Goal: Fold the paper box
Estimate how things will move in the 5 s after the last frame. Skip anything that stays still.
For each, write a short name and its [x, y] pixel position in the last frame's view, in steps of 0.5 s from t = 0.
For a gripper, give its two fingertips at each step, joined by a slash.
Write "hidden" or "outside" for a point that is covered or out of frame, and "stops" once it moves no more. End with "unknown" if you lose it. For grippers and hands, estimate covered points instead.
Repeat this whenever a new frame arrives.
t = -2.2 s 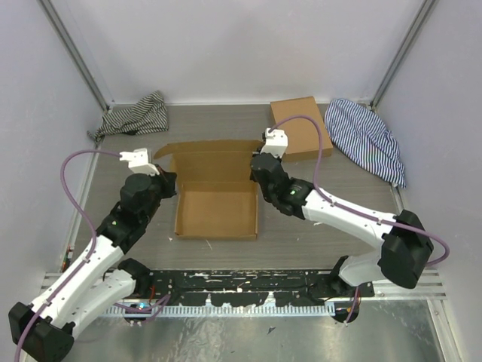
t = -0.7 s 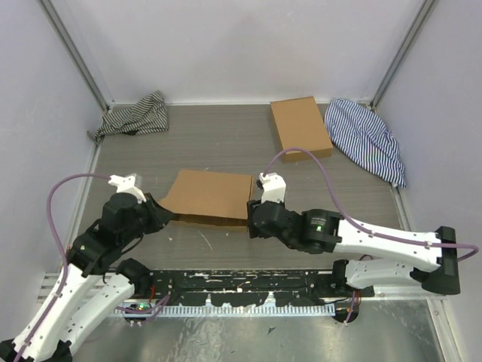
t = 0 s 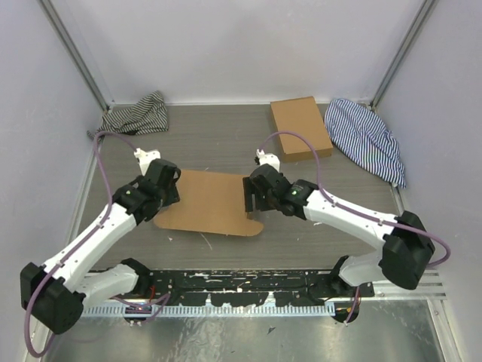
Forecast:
brown cardboard box: [211, 204] [210, 205] [210, 203] [214, 196] [220, 185] stops
robot's left gripper: [159, 197]/[173, 193] [160, 192]/[174, 188] [175, 190]/[185, 187] [177, 184]/[186, 181] [178, 172]/[193, 169] [169, 188]/[186, 183] [174, 203]/[190, 199] [174, 204]/[191, 201] [177, 206]/[194, 204] [180, 206]/[196, 204] [165, 205]/[185, 202]
robot's right gripper: [247, 203]/[268, 200] [240, 196]/[259, 195] [236, 191]/[252, 191] [235, 179]/[251, 180] [234, 159]/[255, 160] [252, 176]/[275, 174] [251, 201]/[274, 197] [246, 202]/[269, 195] [245, 203]/[267, 197] [239, 208]/[260, 201] [241, 206]/[262, 199]

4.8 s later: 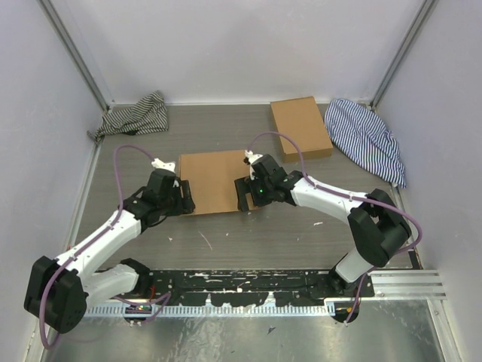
robot's left gripper: [176, 207]/[193, 205] [168, 201]/[187, 198] [175, 204]/[194, 201] [179, 208]/[196, 207] [179, 210]/[194, 208] [178, 212]/[193, 210] [177, 212]/[193, 210] [178, 213]/[193, 211] [179, 214]/[194, 212] [180, 218]/[195, 215] [181, 219]/[196, 215]

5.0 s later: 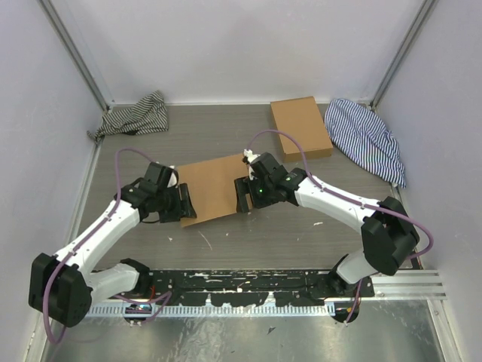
robot's left gripper: [181, 219]/[196, 215] [183, 219]/[197, 214] [184, 220]/[198, 215] [184, 219]/[197, 213] [183, 221]/[196, 216] [184, 221]/[196, 216] [184, 221]/[196, 216] [184, 221]/[196, 216] [180, 220]/[190, 216] [176, 210]/[176, 210] [199, 217]/[199, 217]
robot's right gripper: [237, 210]/[257, 204] [239, 214]/[258, 208] [240, 215]/[260, 209] [239, 212]/[259, 206] [239, 214]/[258, 208] [240, 213]/[259, 207] [241, 211]/[260, 203] [243, 211]/[262, 203] [242, 212]/[259, 205] [246, 192]/[254, 189] [224, 138]/[224, 138]

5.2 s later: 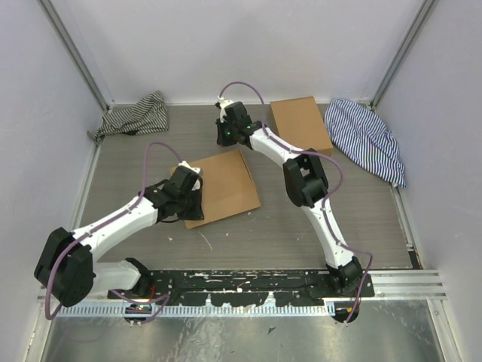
brown cardboard box: [215, 189] [218, 191] [221, 199] [219, 204] [218, 204] [216, 203] [213, 205] [217, 207] [221, 205] stops
robot's left gripper: [202, 217]/[202, 217] [203, 223]/[203, 223] [194, 221]/[194, 221] [197, 224]/[197, 224] [216, 223]/[216, 223] [229, 249]/[229, 249] [230, 239]/[230, 239] [249, 232]/[249, 232] [246, 224]/[251, 226] [248, 230]/[253, 232] [175, 188]/[204, 186]
robot's right gripper: [218, 142]/[219, 142] [220, 160]/[221, 160] [225, 176]/[226, 175] [223, 180]/[224, 180] [227, 179]/[228, 179] [246, 181]/[246, 180] [235, 188]/[235, 188] [233, 181]/[234, 181] [244, 177]/[247, 176] [251, 172]/[256, 171] [259, 170]/[283, 167]

